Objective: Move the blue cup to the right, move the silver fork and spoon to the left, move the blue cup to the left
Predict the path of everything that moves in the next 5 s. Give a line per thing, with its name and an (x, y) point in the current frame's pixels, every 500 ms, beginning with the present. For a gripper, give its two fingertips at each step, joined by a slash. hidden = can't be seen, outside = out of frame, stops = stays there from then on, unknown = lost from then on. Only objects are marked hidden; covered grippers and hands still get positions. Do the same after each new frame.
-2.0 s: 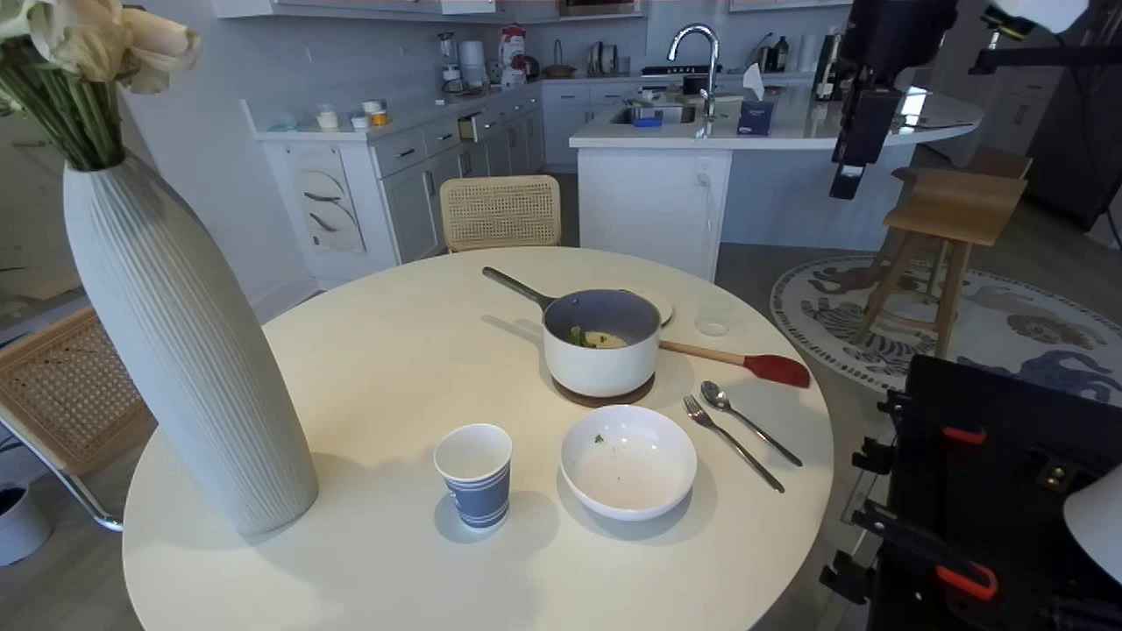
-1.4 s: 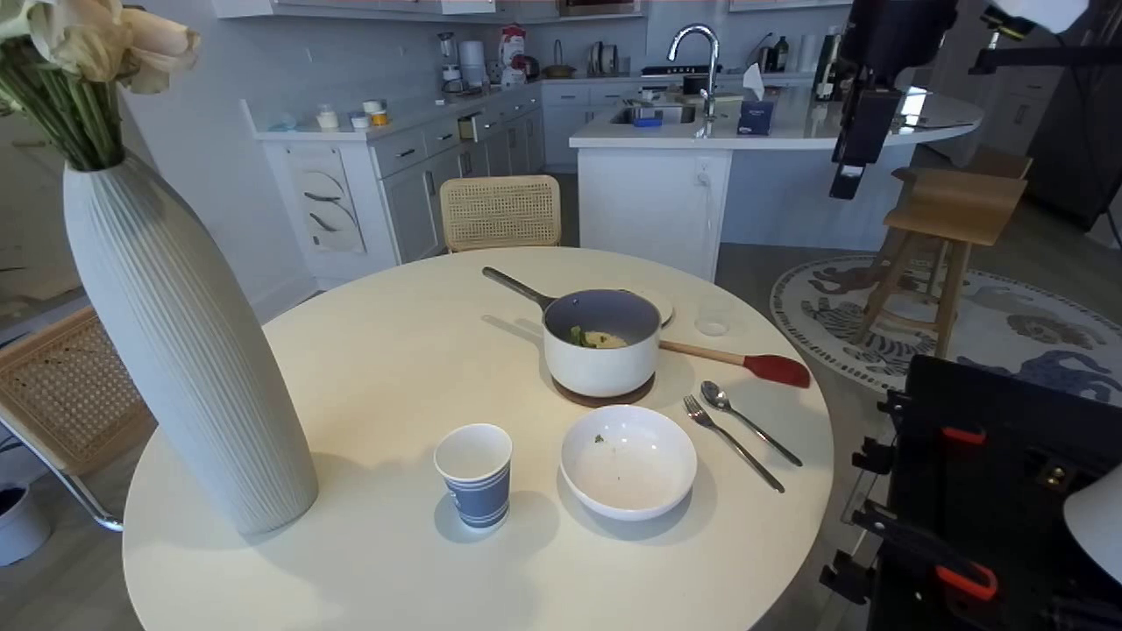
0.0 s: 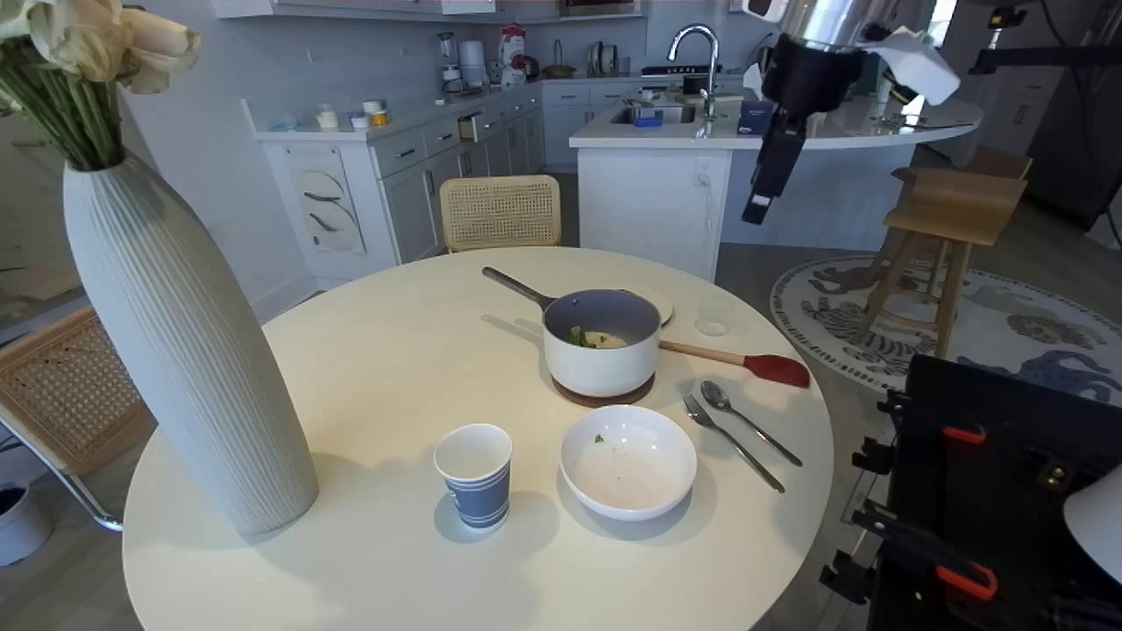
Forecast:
blue paper cup: (475, 475) (475, 475) (475, 475) (475, 475) (475, 475) (475, 475) (475, 475) (475, 475) (476, 472) (479, 464) (489, 418)
gripper: (757, 184)/(751, 218) (662, 229)/(656, 267) (583, 264)/(570, 305) (512, 301)/(486, 345) (472, 344)/(438, 392) (480, 380)/(443, 428) (498, 390)/(459, 436) (515, 394)/(476, 439) (512, 410)/(486, 440) (501, 424)/(497, 428) (499, 405)/(498, 406)

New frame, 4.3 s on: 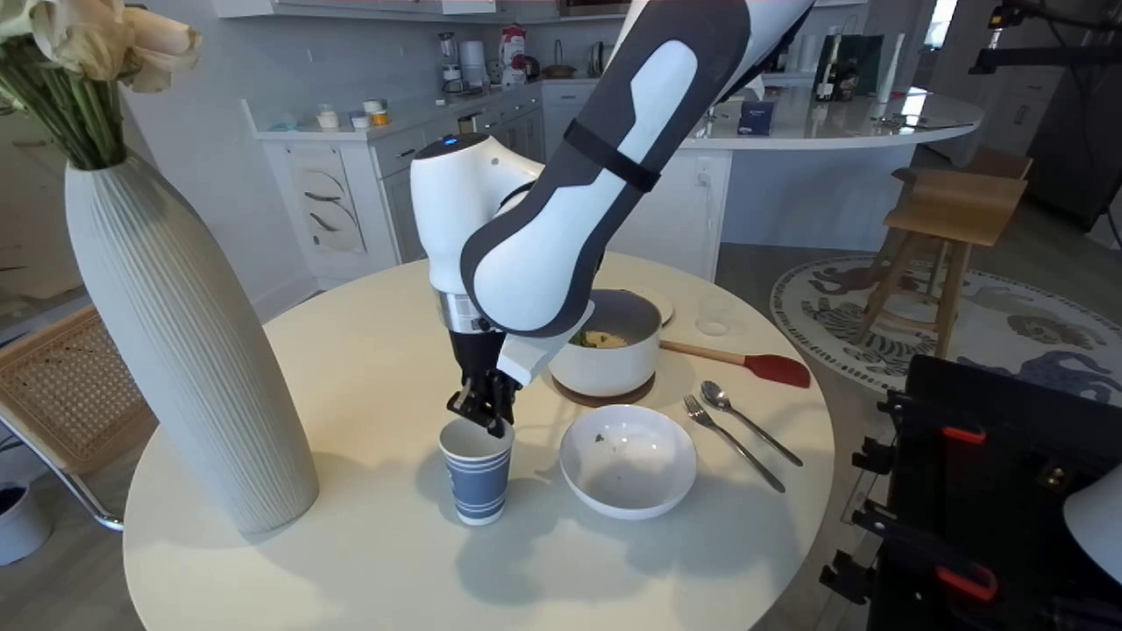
blue paper cup: (477, 468) (483, 451) (500, 351) (521, 254) (606, 199) (675, 171) (704, 198) (716, 226) (714, 245) (697, 261) (692, 265)
gripper: (505, 421)/(495, 433) (499, 419)/(498, 421) (500, 338)/(499, 339) (539, 226)/(537, 226) (622, 163)/(621, 164) (699, 145)/(697, 145) (722, 181)/(721, 182) (736, 206)/(735, 207) (736, 226)/(735, 226) (713, 251)/(712, 251) (711, 252)/(710, 252)

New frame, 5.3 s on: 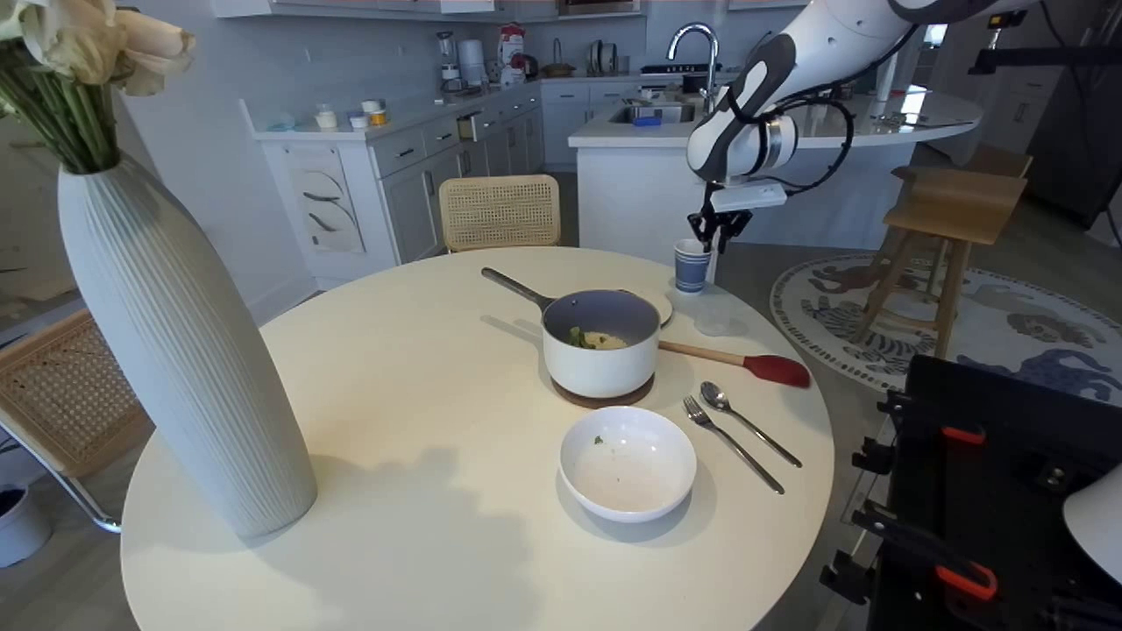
gripper: (721, 250)/(709, 252) (725, 236)/(693, 241) (678, 200)/(644, 205) (612, 169)/(581, 177) (586, 167)/(565, 178) (633, 213)/(619, 229) (727, 279)/(702, 307) (785, 323)/(747, 358) (786, 347)/(743, 377) (765, 372)/(720, 397) (759, 401)/(711, 423)

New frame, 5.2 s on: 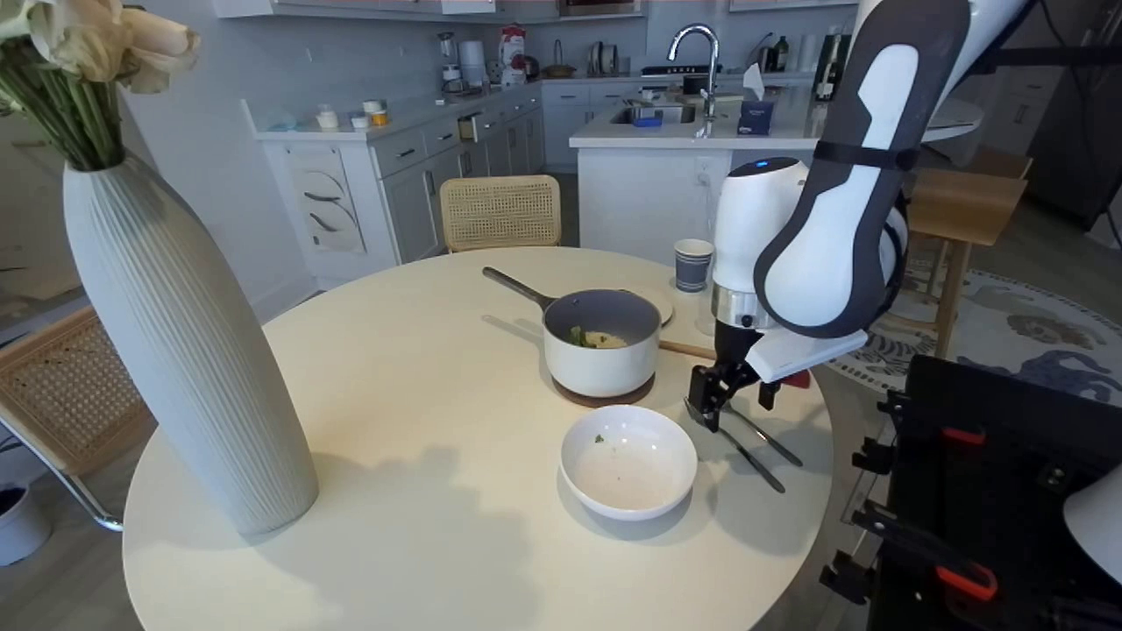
silver fork: (729, 440) (729, 440) (729, 440) (730, 440) (731, 440) (731, 438) (728, 428) (725, 417) (724, 396) (707, 368) (663, 377)
gripper: (762, 404)/(713, 425) (766, 418)/(719, 442) (772, 428)/(728, 455) (762, 427)/(719, 455) (751, 429)/(711, 456) (732, 433)/(714, 445) (728, 432)/(723, 435) (720, 417)/(715, 419) (718, 398)/(714, 401) (699, 368)/(696, 372) (651, 362)/(648, 366)

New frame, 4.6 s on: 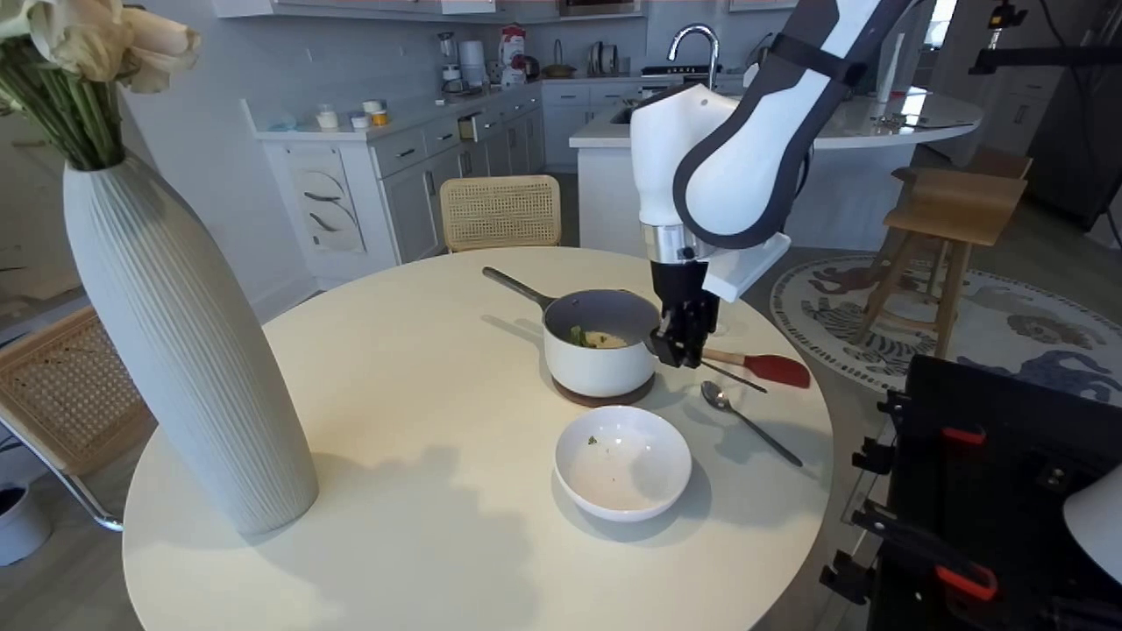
silver fork: (703, 363) (654, 381) (604, 399) (557, 422) (519, 462) (488, 503) (478, 545) (477, 570) stops
gripper: (692, 365)/(688, 369) (640, 363)/(637, 367) (591, 381)/(588, 386) (545, 423)/(541, 429) (505, 456)/(499, 462) (486, 497)/(479, 503) (471, 526)/(464, 532) (477, 558)/(470, 564) (482, 559)/(470, 568) (495, 539)/(445, 576) (480, 473)/(411, 519)

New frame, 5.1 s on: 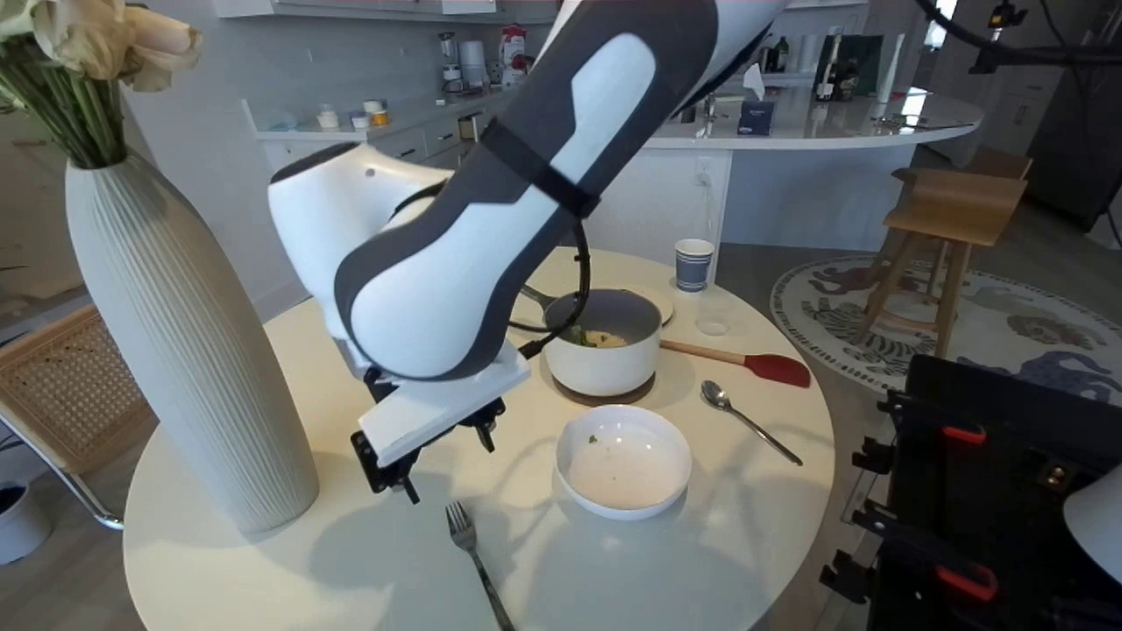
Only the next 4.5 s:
gripper: (483, 448)/(416, 495) (568, 373)/(518, 412) (683, 329)/(651, 359) (743, 333)/(716, 360) (765, 353)/(738, 382) (770, 365)/(742, 393) (769, 386)/(742, 416) (758, 399)/(730, 429) (746, 401)/(717, 431) (736, 414)/(720, 429)

